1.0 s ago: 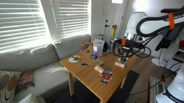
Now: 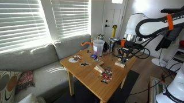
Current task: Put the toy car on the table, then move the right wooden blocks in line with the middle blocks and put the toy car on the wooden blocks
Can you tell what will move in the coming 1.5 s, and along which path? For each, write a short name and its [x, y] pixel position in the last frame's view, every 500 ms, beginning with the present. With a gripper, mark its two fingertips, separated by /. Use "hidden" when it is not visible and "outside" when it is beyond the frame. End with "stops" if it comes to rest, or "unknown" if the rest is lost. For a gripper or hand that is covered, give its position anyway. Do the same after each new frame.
gripper: [125, 62]/[122, 60] [127, 62]/[120, 59] [127, 59]/[117, 55] [129, 52]/[119, 49]

